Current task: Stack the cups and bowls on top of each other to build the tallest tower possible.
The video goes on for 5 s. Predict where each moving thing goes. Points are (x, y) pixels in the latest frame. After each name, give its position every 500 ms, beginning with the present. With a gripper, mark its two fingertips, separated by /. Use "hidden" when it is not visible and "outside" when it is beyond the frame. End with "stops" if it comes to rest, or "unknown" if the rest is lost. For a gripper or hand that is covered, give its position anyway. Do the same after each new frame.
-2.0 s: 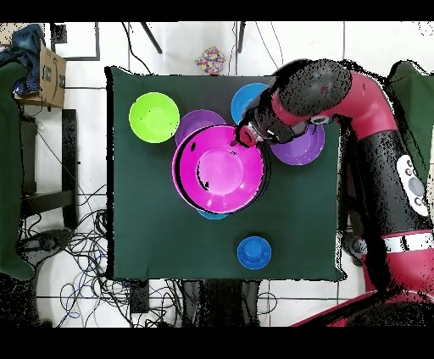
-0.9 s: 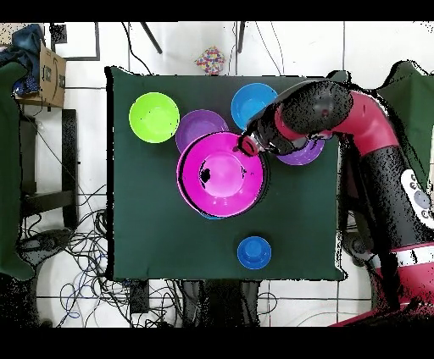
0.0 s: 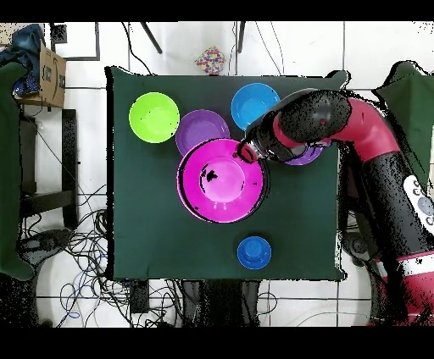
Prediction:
large pink bowl: (221, 180) (220, 183) (218, 187) (216, 192) (214, 196) (213, 199) (212, 197) (212, 197) (212, 197) (212, 194) (211, 192)
gripper: (238, 153)/(238, 153) (238, 154)/(238, 154) (235, 160)/(235, 160) (232, 164)/(232, 164) (230, 168)/(230, 168) (229, 170)/(229, 170) (229, 169)/(229, 169) (228, 170)/(228, 170) (228, 169)/(228, 169) (228, 166)/(228, 166) (228, 164)/(228, 164)

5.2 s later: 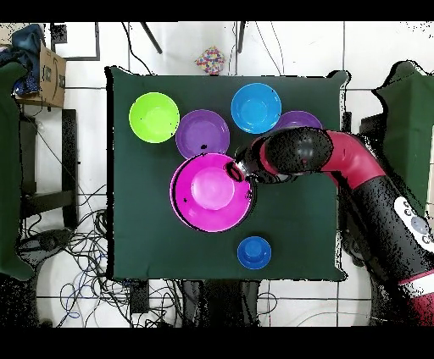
large pink bowl: (210, 192) (212, 190) (214, 188) (215, 188) (216, 194) (217, 202) (217, 207) (216, 206) (215, 204) stops
gripper: (228, 165)/(228, 165) (232, 166)/(232, 166) (235, 166)/(235, 166) (237, 166)/(237, 166) (236, 170)/(236, 170) (235, 175)/(235, 175) (233, 180)/(233, 180) stops

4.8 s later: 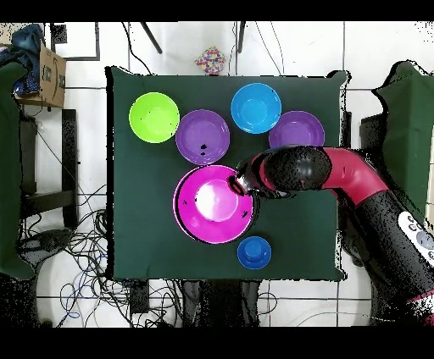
large pink bowl: (214, 204) (214, 204) (214, 210) (211, 213) (209, 214) (209, 214) (209, 214) (208, 214) (208, 214) (207, 215) (205, 215)
gripper: (231, 177)/(231, 177) (231, 178)/(231, 178) (230, 182)/(230, 182) (228, 185)/(228, 185) (226, 187)/(226, 187) (227, 187)/(227, 187) (226, 187)/(226, 187) (226, 187)/(226, 187) (225, 187)/(225, 187) (223, 187)/(223, 187) (220, 187)/(220, 187)

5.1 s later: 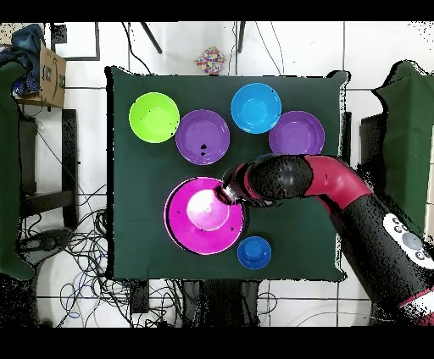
large pink bowl: (204, 215) (199, 212) (200, 202) (202, 196) (204, 195) (206, 195) (208, 197) (209, 199) (210, 200) (213, 201) (217, 202)
gripper: (220, 187)/(220, 187) (214, 184)/(214, 184) (215, 175)/(215, 175) (219, 167)/(219, 167) (220, 167)/(220, 167) (224, 167)/(224, 167) (225, 168)/(225, 168) (226, 171)/(226, 171) (227, 172)/(227, 172) (228, 173)/(228, 173) (235, 174)/(235, 174)

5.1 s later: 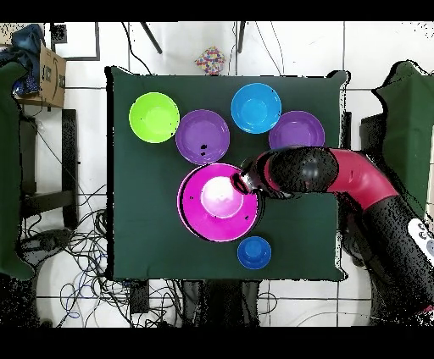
large pink bowl: (218, 202) (220, 206) (217, 216) (213, 220) (212, 218) (211, 217) stops
gripper: (237, 175)/(237, 175) (237, 180)/(237, 180) (234, 190)/(234, 190) (230, 192)/(230, 192) (229, 189)/(229, 189) stops

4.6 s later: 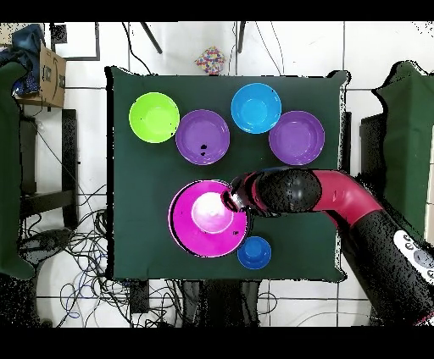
large pink bowl: (208, 218) (208, 218) (205, 219) (200, 218) (197, 216) (198, 206) (202, 202) (204, 201) (205, 201) (207, 201) (209, 201)
gripper: (226, 192)/(226, 192) (226, 191)/(226, 191) (222, 191)/(222, 191) (215, 191)/(215, 191) (213, 188)/(213, 188) (216, 178)/(216, 178) (220, 174)/(220, 174) (223, 173)/(223, 173) (224, 173)/(224, 173) stops

